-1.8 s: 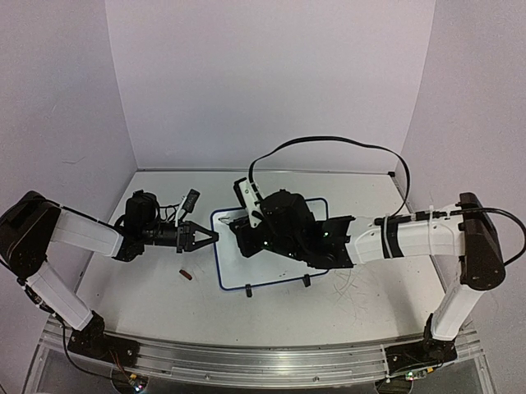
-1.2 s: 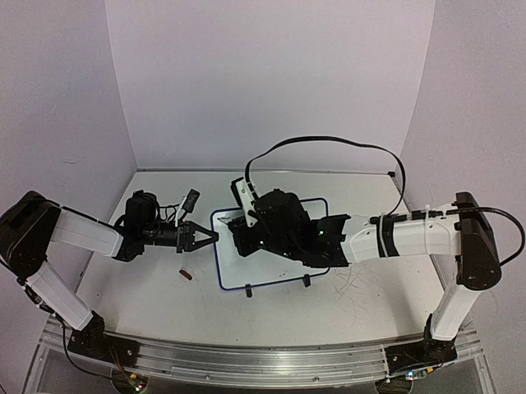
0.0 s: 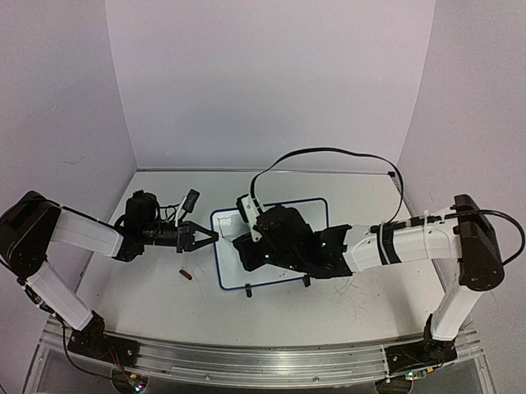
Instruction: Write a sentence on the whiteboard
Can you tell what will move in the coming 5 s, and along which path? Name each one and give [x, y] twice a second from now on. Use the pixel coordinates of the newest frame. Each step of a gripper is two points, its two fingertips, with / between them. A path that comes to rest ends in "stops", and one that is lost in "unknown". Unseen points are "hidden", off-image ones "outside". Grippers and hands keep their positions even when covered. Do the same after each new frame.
whiteboard marker: [234, 243] [236, 236] [234, 234] [233, 232] [234, 232] [237, 232] [242, 233] [252, 235] stops
right gripper: [234, 240]/[233, 245] [236, 234]/[234, 238] [234, 231]/[232, 235] [233, 229]/[231, 233] [234, 230]/[232, 234] [237, 229]/[236, 233] [242, 230]/[240, 234] [252, 233]/[250, 237] stops

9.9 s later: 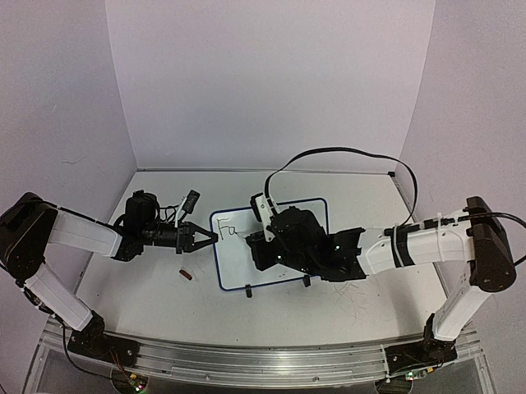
whiteboard marker: [247, 240] [251, 231] [250, 225] [251, 229] [251, 233] [251, 233] [252, 238] [252, 234] [252, 228] [252, 224] [254, 232]
right gripper: [247, 237]/[245, 241] [251, 228]/[249, 232] [250, 223]/[248, 227] [251, 227]/[249, 231] [251, 231]/[249, 235] [251, 231]/[249, 235] [252, 236]/[251, 240] [252, 232]/[251, 236] [252, 225]/[251, 229] [252, 221]/[251, 225] [254, 229]/[252, 233]

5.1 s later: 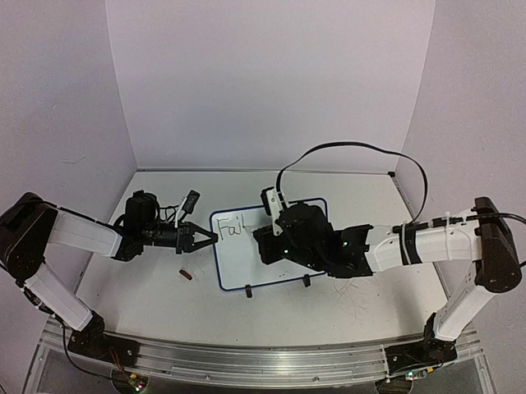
whiteboard marker: [254, 234] [256, 239] [254, 234] [252, 230] [259, 228] [261, 225] [257, 222] [257, 223] [258, 230] [260, 239] [259, 236]
right gripper: [254, 231]/[252, 236] [256, 236]/[255, 240] [254, 231]/[252, 235] [252, 228]/[251, 232] [259, 226]/[258, 230] [261, 222]/[260, 226] [257, 219]/[256, 223] [257, 221]/[256, 225] [258, 228]/[257, 232] [260, 236]/[258, 240] [259, 234]/[258, 238]

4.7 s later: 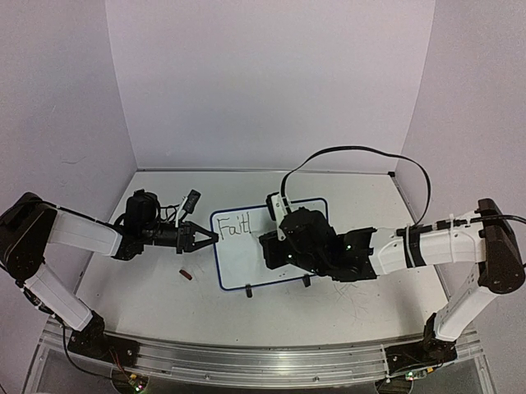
whiteboard marker: [260, 239] [259, 234] [259, 231] [262, 230] [264, 234] [279, 224] [290, 219] [296, 220] [300, 221] [290, 226] [283, 228]
right gripper: [260, 236]/[258, 240] [259, 232]/[258, 236] [259, 228]/[258, 232] [262, 228]/[260, 232] [264, 232]/[263, 236] [279, 222]/[278, 226] [290, 216]/[288, 221] [296, 217]/[294, 222] [300, 219]/[298, 224] [290, 223]/[288, 228] [283, 226]/[281, 231]

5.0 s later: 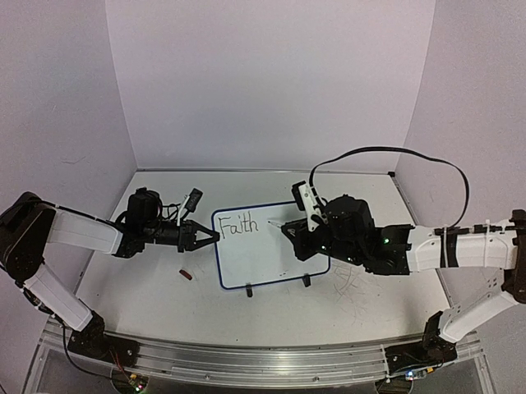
whiteboard marker: [283, 228] [282, 225] [281, 223] [278, 222] [277, 223] [278, 230] [280, 241] [278, 228] [276, 227] [279, 227] [288, 225]
right gripper: [283, 226]/[281, 231] [282, 223]/[281, 227] [281, 220]/[279, 225] [278, 219]/[276, 224] [277, 220]/[275, 225] [278, 227]/[276, 232] [280, 238]/[278, 243] [278, 225]/[276, 230] [276, 225]/[275, 229] [279, 224]/[278, 229] [288, 222]/[286, 227]

